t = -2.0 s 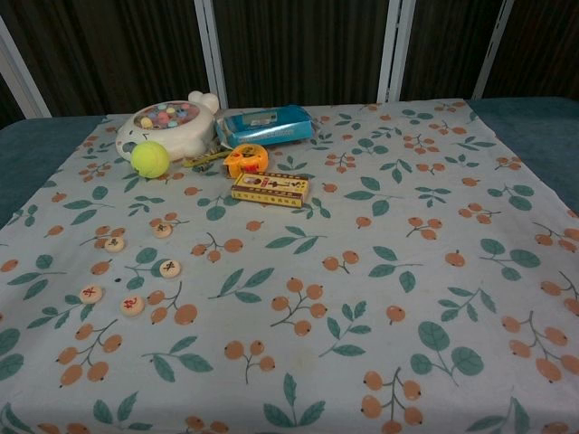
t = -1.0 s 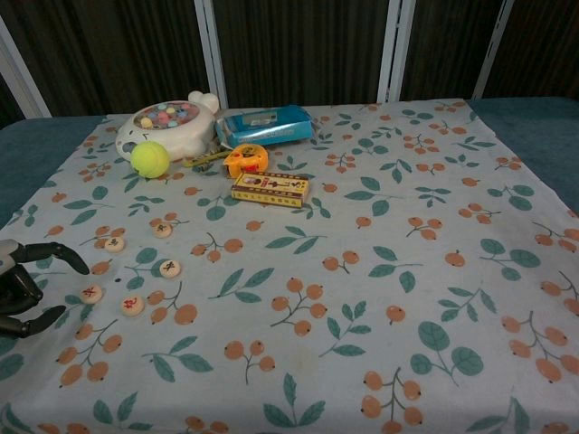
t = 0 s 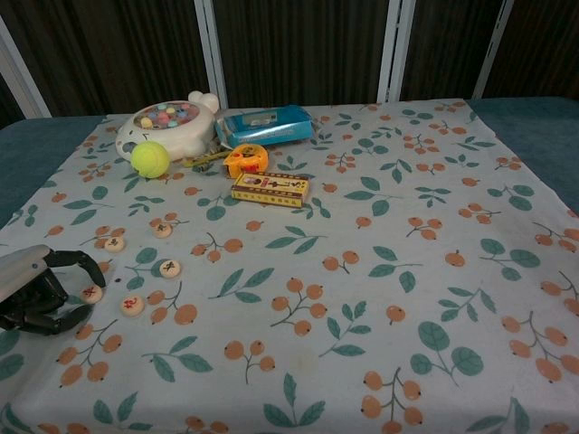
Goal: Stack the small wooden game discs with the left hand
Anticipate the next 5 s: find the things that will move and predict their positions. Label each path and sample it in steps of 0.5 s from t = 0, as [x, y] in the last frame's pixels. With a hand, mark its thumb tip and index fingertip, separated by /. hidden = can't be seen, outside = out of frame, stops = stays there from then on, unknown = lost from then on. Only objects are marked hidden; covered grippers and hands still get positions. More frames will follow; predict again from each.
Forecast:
wooden disc with red character: [90, 294] [90, 295] [119, 258] [154, 255] [166, 258] [168, 263] stops
left robot hand: [91, 307]/[103, 286] [91, 307]/[101, 289] [119, 269]/[128, 250] [154, 266]/[163, 248] [167, 269]/[175, 252] [168, 273]/[177, 257] [165, 264]/[178, 239] [129, 295]/[148, 264] [121, 317]/[139, 288] [125, 319]/[141, 298] [128, 318]/[142, 300]

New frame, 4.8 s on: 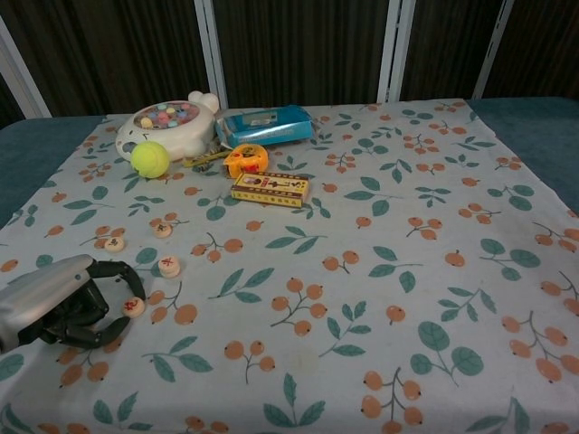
wooden disc with red character: [133, 307] [131, 306] [134, 276] [149, 239] [164, 253] [164, 258] stops
left robot hand: [128, 319]/[143, 300] [128, 317]/[141, 299] [134, 288]/[145, 269] [150, 250]/[159, 232] [164, 263]/[174, 246] [163, 266]/[174, 246] [145, 230]/[156, 208] [125, 240]/[135, 219] [117, 252]/[126, 233] [117, 254]/[125, 239] [118, 254]/[124, 243]

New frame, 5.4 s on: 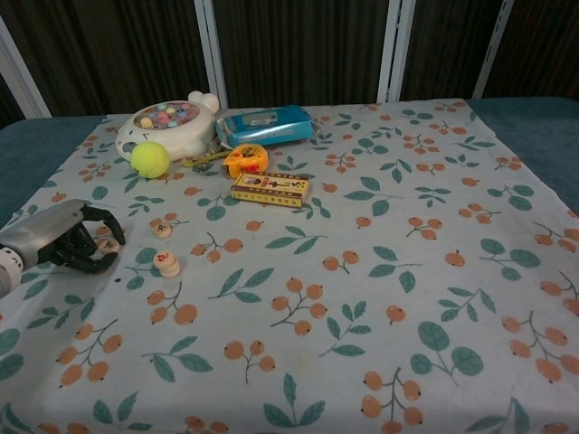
wooden disc with black character: [109, 246] [105, 246] [103, 246] [107, 225] [142, 221] [161, 243] [162, 251] stops
left robot hand: [117, 254]/[123, 244] [108, 254]/[116, 242] [106, 255]/[113, 242] [109, 234]/[116, 220] [144, 232]/[153, 217] [163, 254]/[172, 238] [164, 261]/[173, 245] [159, 254]/[171, 233] [142, 208]/[152, 189] [152, 230]/[161, 211] [161, 237]/[170, 220]

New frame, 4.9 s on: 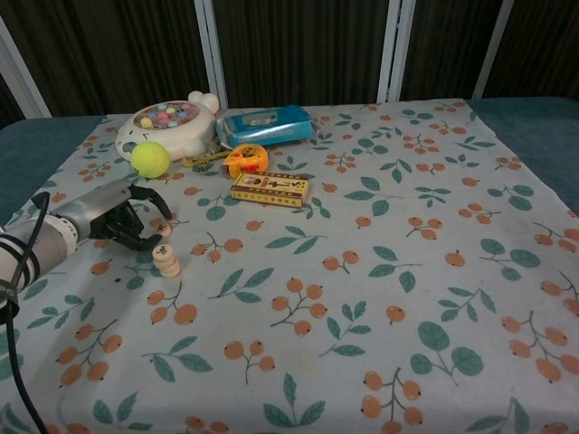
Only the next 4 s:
small wooden disc with black character: [164, 230] [164, 231] [163, 224] [159, 199] [160, 229] [162, 237] [163, 244] stops
left robot hand: [161, 237]/[170, 219] [163, 239]/[169, 226] [164, 232]/[170, 219] [160, 207]/[168, 192] [160, 238]/[169, 223] [161, 246]/[171, 231] [159, 241]/[171, 221] [156, 227]/[172, 200] outside

